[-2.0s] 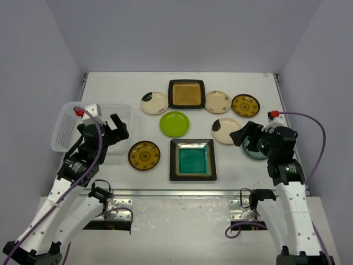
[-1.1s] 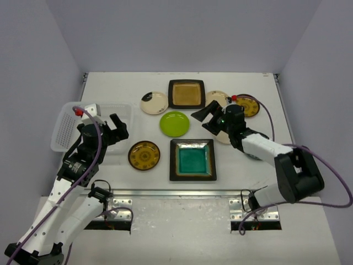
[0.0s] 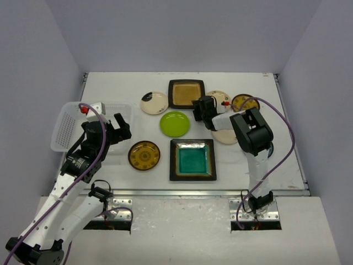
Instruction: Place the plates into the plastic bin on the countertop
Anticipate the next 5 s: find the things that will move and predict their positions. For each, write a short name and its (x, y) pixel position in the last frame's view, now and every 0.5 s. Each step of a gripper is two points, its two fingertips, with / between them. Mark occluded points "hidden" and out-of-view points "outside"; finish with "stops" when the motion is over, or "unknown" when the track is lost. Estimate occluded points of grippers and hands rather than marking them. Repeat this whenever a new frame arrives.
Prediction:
square amber plate with dark rim: (186, 94) (187, 94) (188, 94) (189, 97) (185, 103) (176, 109) (171, 110) (115, 109) (103, 120) (105, 129) (105, 131)
robot's left gripper: (106, 129)/(127, 125) (107, 129)/(128, 125) (107, 129)/(128, 125) (110, 127)/(130, 123) (146, 119)/(157, 115) (158, 117)/(162, 116) (156, 114)/(157, 113) (103, 116)/(104, 116) (93, 130)/(93, 129) (96, 139)/(96, 137) (94, 138)/(95, 120)
robot's right gripper: (193, 102)/(194, 110) (194, 105)/(194, 105) (195, 102)/(195, 102) (205, 92)/(205, 92) (202, 112)/(202, 113) (192, 119)/(192, 119) (188, 110)/(192, 122) (208, 113)/(211, 126) (212, 119)/(215, 132) (212, 121)/(216, 134) (212, 130)/(223, 137)

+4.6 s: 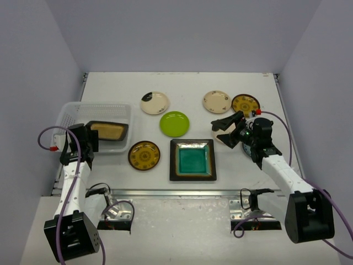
square teal plate with dark rim: (192, 160) (192, 160) (192, 160) (192, 160) (192, 155) (192, 148) (190, 145) (176, 137) (141, 115) (112, 117) (92, 119)
robot's left gripper: (95, 139)/(96, 133) (93, 137)/(94, 119) (96, 113)/(107, 100) (122, 122)/(136, 118) (130, 125)/(143, 124) (153, 142)/(166, 143) (167, 142)/(170, 143) (167, 137)/(167, 137) (122, 117)/(122, 117) (99, 129)/(99, 129) (86, 129)/(86, 128)
robot's right gripper: (212, 122)/(217, 135) (213, 132)/(224, 137) (214, 151)/(227, 154) (209, 161)/(213, 163) (208, 161)/(208, 161) (210, 147)/(210, 147) (207, 145)/(207, 145) (204, 143)/(207, 146) (206, 141)/(212, 145) stops

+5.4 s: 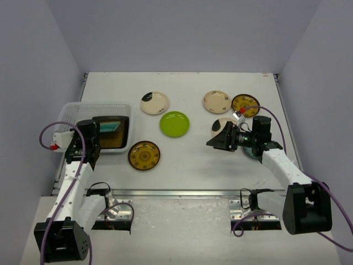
square teal plate with dark rim: (97, 127) (104, 130) stops
round yellow patterned plate: (144, 155) (144, 155) (144, 155) (144, 155) (159, 158) (163, 147) (149, 134) (125, 113) (100, 117) (99, 129) (103, 133)
robot's left gripper: (91, 133)/(91, 128) (89, 140)/(91, 121) (108, 117)/(122, 107) (113, 128)/(129, 124) (118, 129)/(134, 126) (143, 137)/(151, 136) (150, 136)/(150, 136) (120, 116)/(120, 116) (89, 125)/(89, 125) (88, 140)/(94, 122) (93, 125)/(105, 113)
robot's right gripper: (207, 143)/(213, 146) (202, 146)/(209, 149) (171, 162)/(182, 165) (157, 154)/(159, 155) (171, 157)/(171, 157) (179, 141)/(179, 141) (176, 143)/(176, 143) (180, 133)/(188, 137) (191, 136)/(200, 141) (189, 139)/(199, 148) (186, 125)/(191, 130)

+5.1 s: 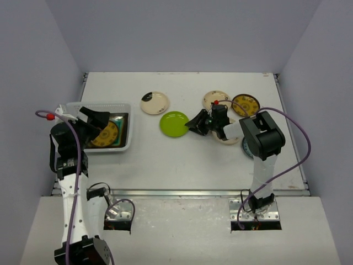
round lime green plate: (174, 124) (176, 128) (168, 133) (154, 135) (119, 111) (105, 125) (104, 129) stops
cream plate with dark patch: (154, 103) (154, 103) (154, 103) (154, 103) (154, 103) (154, 103) (154, 103) (154, 103) (152, 102) (159, 118) (166, 135)
robot's left gripper: (96, 124)/(108, 113) (117, 126)/(130, 120) (140, 134)/(151, 132) (150, 131)/(150, 131) (106, 115)/(106, 115) (92, 132)/(92, 132) (86, 140)/(93, 122) (99, 125)/(111, 113) (104, 127)/(119, 119) (127, 129)/(141, 125) (148, 132)/(154, 130)
robot's right gripper: (186, 125)/(190, 129) (190, 132)/(190, 132) (181, 133)/(181, 133) (177, 134)/(177, 134) (184, 123)/(193, 128) (189, 128)/(197, 134) (183, 124)/(194, 129) (168, 110)/(177, 116) (165, 103)/(165, 103) (181, 120)/(181, 120) (179, 129)/(179, 129)

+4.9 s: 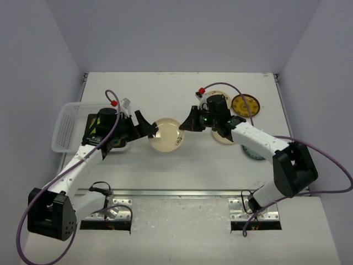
cream plate with dark patch: (166, 135) (149, 131) (103, 117) (103, 131) stops
cream plate with dark patch: (227, 131) (227, 131) (227, 131) (227, 131) (227, 131) (227, 131) (227, 131) (227, 130) (197, 129) (117, 97) (98, 128)
robot's left gripper: (144, 132)/(156, 130) (150, 129)/(150, 129) (89, 124)/(89, 124) (86, 137)/(90, 127) (118, 122)/(131, 111) (188, 133)/(202, 130) (211, 126)/(218, 123) (215, 127)/(215, 127) (193, 129)/(193, 129) (88, 117)/(88, 117) (88, 136)/(89, 133)
robot's right gripper: (180, 127)/(180, 127) (175, 128)/(181, 129) (198, 132)/(209, 137) (208, 131)/(221, 137) (213, 136)/(227, 140) (232, 136)/(249, 141) (228, 144)/(245, 147) (227, 144)/(244, 147) (227, 144)/(244, 147) (219, 145)/(234, 149) (216, 145)/(230, 148)

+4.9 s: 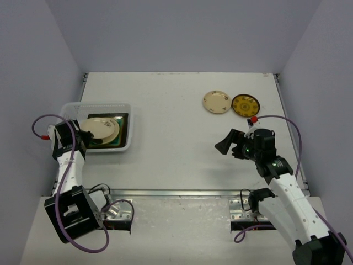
cream plate with small motifs: (217, 102) (217, 102) (217, 102) (218, 100) (191, 112) (172, 130) (157, 128) (113, 126) (102, 128) stops
robot's left gripper: (88, 136)/(88, 135) (90, 137)/(98, 121) (108, 127)/(121, 119) (112, 128)/(125, 122) (131, 125)/(145, 122) (149, 128)/(160, 126) (143, 120)/(143, 120) (91, 127)/(92, 127) (86, 133)/(94, 117) (115, 128)/(130, 121) (121, 130)/(137, 126)
robot's right gripper: (216, 145)/(231, 149) (211, 141)/(225, 147) (217, 114)/(226, 126) (223, 110)/(223, 112) (209, 117)/(209, 117) (187, 128)/(187, 128) (181, 127)/(191, 131) (208, 130)/(221, 137) (218, 130)/(231, 138) (247, 116)/(257, 131) (255, 113)/(261, 127)

